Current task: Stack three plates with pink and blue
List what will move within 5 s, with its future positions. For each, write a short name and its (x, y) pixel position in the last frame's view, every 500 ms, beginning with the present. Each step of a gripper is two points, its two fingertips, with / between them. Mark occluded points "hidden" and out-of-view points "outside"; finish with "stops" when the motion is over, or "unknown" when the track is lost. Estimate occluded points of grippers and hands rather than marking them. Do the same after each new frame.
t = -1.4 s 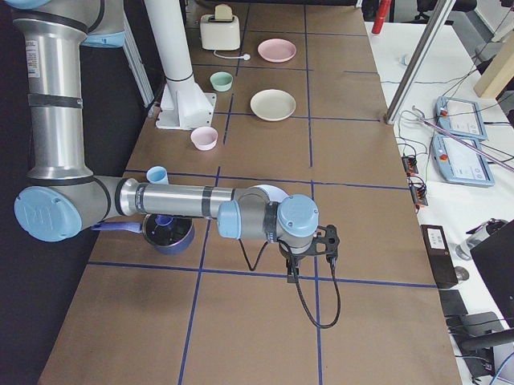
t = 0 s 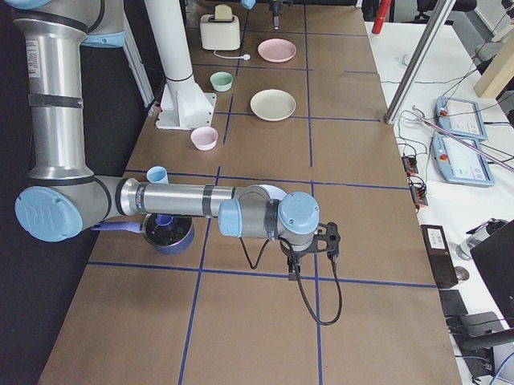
pink plate: (277, 51) (277, 51) (277, 49) (278, 43) (280, 45) (286, 59) (292, 74) (285, 85) (277, 95) (274, 102) (273, 103)
robot's left gripper: (274, 30)/(275, 36) (275, 40)/(276, 46) (275, 43)/(276, 46) (273, 43)/(273, 43) (277, 30)/(278, 30) (292, 37)/(293, 37) (286, 63)/(286, 63) (272, 85)/(272, 85) (269, 87)/(269, 87) (266, 85)/(267, 85) (263, 74)/(267, 77)
robot's right gripper: (294, 242)/(294, 272) (298, 238)/(299, 267) (298, 238)/(299, 267) (298, 238)/(299, 267) (297, 240)/(298, 270) (298, 239)/(298, 269) (299, 236)/(299, 265) (300, 234)/(300, 263) (300, 232)/(300, 262) (300, 232)/(300, 261) (299, 229)/(299, 257)

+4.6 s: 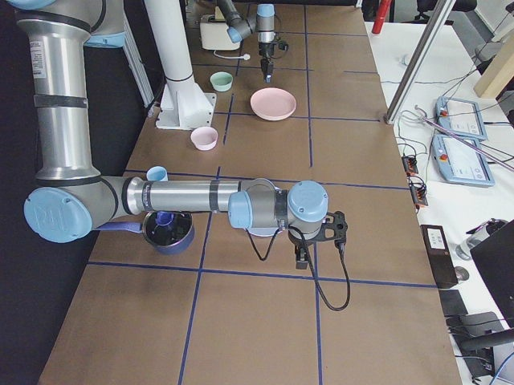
blue plate: (266, 210) (266, 210) (266, 210) (266, 210) (266, 210) (267, 209) (273, 194) (287, 159) (301, 125) (297, 108) (284, 101)
robot's left gripper: (265, 83)/(267, 84) (262, 72)/(267, 75) (258, 58)/(262, 65) (260, 55)/(263, 62) (261, 54)/(263, 61) (261, 53)/(264, 60) (263, 47)/(266, 54) (271, 33)/(271, 42) (281, 17)/(278, 26) (287, 8)/(284, 16) (288, 8)/(285, 15)
robot's right gripper: (300, 232)/(300, 261) (299, 226)/(299, 254) (285, 221)/(283, 246) (272, 220)/(269, 243) (265, 224)/(262, 246) (263, 233)/(262, 238) (264, 228)/(264, 230) (281, 193)/(281, 194) (298, 145)/(298, 146) (289, 119)/(289, 120) (274, 112)/(274, 112)

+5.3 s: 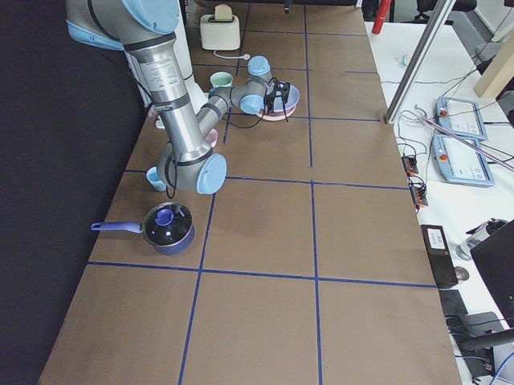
robot's left gripper: (288, 8)/(285, 15) (288, 8)/(285, 15) (288, 8)/(285, 16) (288, 3)/(286, 10) outside/(285, 4) stops
robot's right gripper: (272, 112)/(272, 112) (271, 111)/(270, 113) (279, 105)/(276, 119) (297, 127)/(297, 144) (306, 174)/(310, 194) (301, 221)/(305, 247) (290, 240)/(292, 269) (287, 248)/(286, 277) stops

